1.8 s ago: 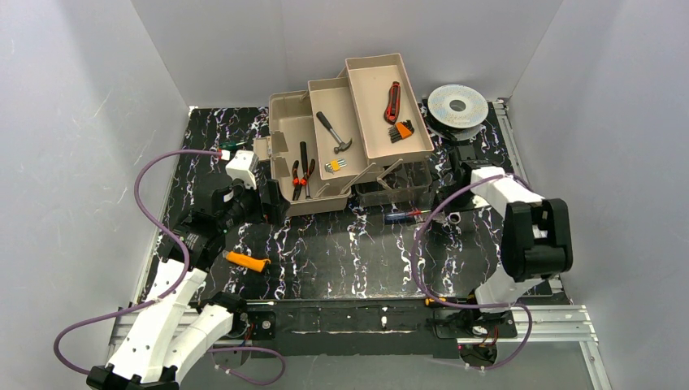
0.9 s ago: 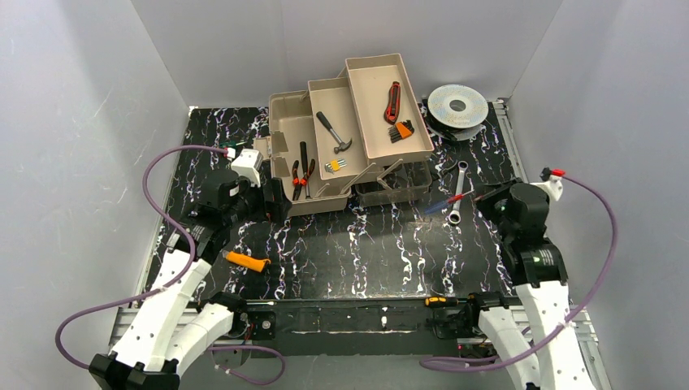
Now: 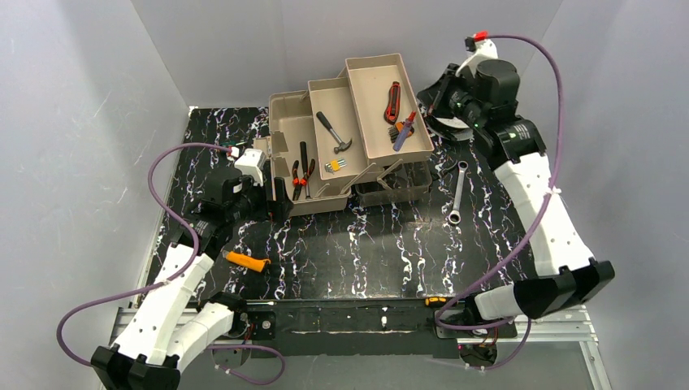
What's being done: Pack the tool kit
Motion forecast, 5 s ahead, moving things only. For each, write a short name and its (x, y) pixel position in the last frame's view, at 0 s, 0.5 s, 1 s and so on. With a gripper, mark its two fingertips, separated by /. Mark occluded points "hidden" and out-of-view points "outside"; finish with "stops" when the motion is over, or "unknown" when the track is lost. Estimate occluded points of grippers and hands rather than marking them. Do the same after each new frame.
blue-handled screwdriver: (407, 127) (390, 119) (381, 114) (378, 112) stops
robot's right gripper: (421, 92)/(421, 92) (398, 89)/(398, 89) (373, 75)/(393, 76) (400, 86)/(425, 85) (446, 134)/(470, 139) (459, 168)/(477, 178) (457, 153)/(468, 167) (448, 165)/(458, 177) (449, 167)/(452, 171) (448, 156)/(457, 168) (452, 168)/(455, 172)

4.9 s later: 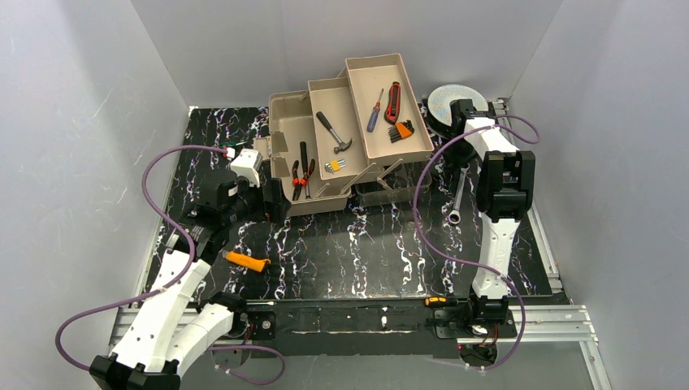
black wire stripper pliers: (446, 171) (445, 179) (445, 185) (447, 190) (445, 189) (444, 189) (440, 206) (433, 222) (426, 235) (425, 189) (400, 134)
beige cantilever toolbox: (350, 138) (350, 138) (350, 138) (350, 138) (350, 138) (350, 138) (349, 138) (344, 139) (336, 142) stops
robot's right gripper: (450, 164)/(456, 171) (451, 169)/(454, 172) (451, 177)/(463, 190) (456, 181)/(462, 188) (454, 182)/(459, 189) (453, 186)/(456, 189) (451, 201)/(454, 204) (441, 221)/(445, 223) (451, 219)/(455, 222) (473, 144)/(477, 148) (383, 105)/(388, 107)

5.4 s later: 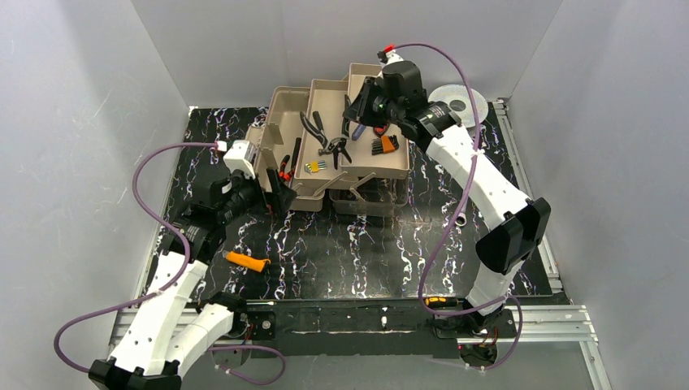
black wire stripper pliers: (329, 137) (329, 137) (329, 138) (331, 137) (333, 151) (314, 164) (284, 175) (259, 184) (268, 174) (276, 166) (284, 157)
robot's left gripper: (267, 188)/(296, 191) (300, 147)/(316, 145) (292, 149)/(310, 147) (303, 150)/(322, 151) (325, 136)/(331, 137) (322, 146)/(322, 146) (271, 166)/(273, 166) (255, 163)/(257, 162) (269, 155)/(270, 154) (277, 139)/(278, 139) (286, 129)/(295, 124)
robot's right gripper: (347, 111)/(351, 112) (340, 114)/(344, 115) (347, 112)/(351, 113) (345, 114)/(349, 115) (344, 127)/(348, 128) (368, 146)/(386, 149) (417, 175)/(436, 179) (413, 188)/(430, 191) (411, 188)/(427, 191) (406, 190)/(422, 193) (405, 190)/(421, 193)

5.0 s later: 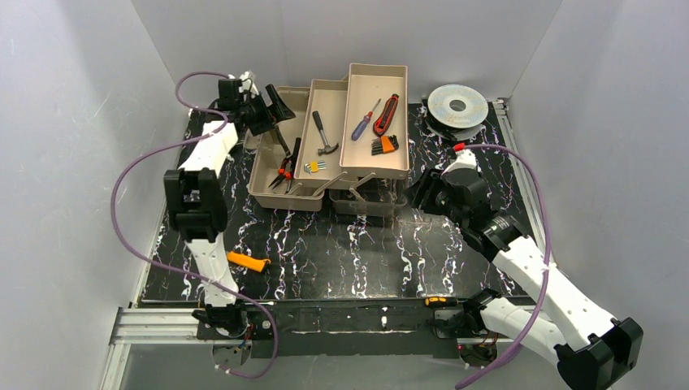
blue-handled screwdriver: (366, 120) (366, 120) (369, 119) (378, 118) stops
stubby green screwdriver: (234, 145) hidden (234, 145) hidden hidden hidden (234, 145) (238, 137) (242, 127) (257, 117) (313, 124)
robot's left gripper: (275, 125)/(294, 115) (246, 169)/(271, 158) (261, 186)/(281, 177) (248, 180)/(270, 163) (212, 155)/(230, 132) (215, 164)/(227, 141) (223, 158)/(229, 140) (226, 154)/(229, 147) (229, 158)/(232, 150) (279, 115)/(284, 110) (327, 123)/(333, 121)
robot's right gripper: (406, 188)/(422, 192) (415, 197)/(432, 204) (414, 213)/(430, 220) (419, 212)/(434, 220) (420, 211)/(436, 218) stops

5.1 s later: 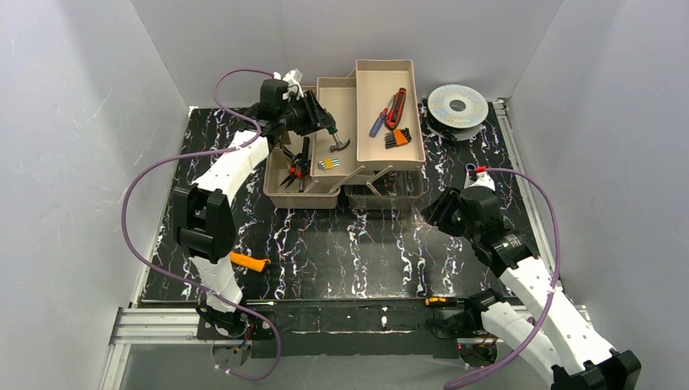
orange utility knife: (247, 261) (247, 261) (247, 261) (247, 261) (248, 260) (253, 247) (273, 196) (293, 144) (300, 129) (300, 142) (300, 150)
robot's left gripper: (327, 123)/(333, 121) (310, 126)/(336, 121) (220, 187)/(251, 169) (230, 269)/(252, 244) (250, 277)/(263, 256) (256, 267)/(257, 264) (273, 198)/(278, 195) (294, 150)/(299, 150) (288, 144)/(293, 143) (287, 141)/(303, 138) (262, 146)/(291, 140)

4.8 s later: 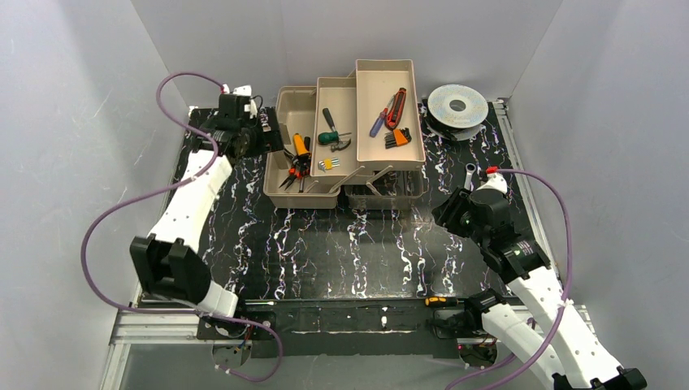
blue-handled screwdriver: (381, 117) (381, 117) (382, 116) (382, 116) (381, 116) (380, 116) (378, 122) hidden hidden (326, 139) (336, 159)
stubby green screwdriver: (334, 138) (334, 138) (335, 139) (335, 140) (334, 145) (334, 145) (336, 152) (331, 157) (324, 161) hidden hidden
beige cantilever toolbox: (346, 138) (347, 138) (349, 139) (350, 139) (350, 140) (350, 140) (357, 145) (357, 145) (351, 142) (338, 145) (332, 150)
robot's left gripper: (248, 149)/(279, 143) (255, 185)/(281, 179) (272, 182)/(272, 182) (273, 190)/(273, 190) (274, 190)/(275, 190) (276, 190)/(276, 190) (286, 195)/(286, 195) (295, 203)/(295, 203) stops
robot's right gripper: (434, 208)/(448, 214) (431, 210)/(444, 215) (431, 211)/(444, 217) (439, 193)/(450, 202) (430, 158)/(440, 166) (422, 169)/(422, 169) (437, 167)/(437, 167) (428, 143)/(429, 143) (360, 139)/(376, 129) (336, 134)/(362, 121) (383, 148)/(405, 145)

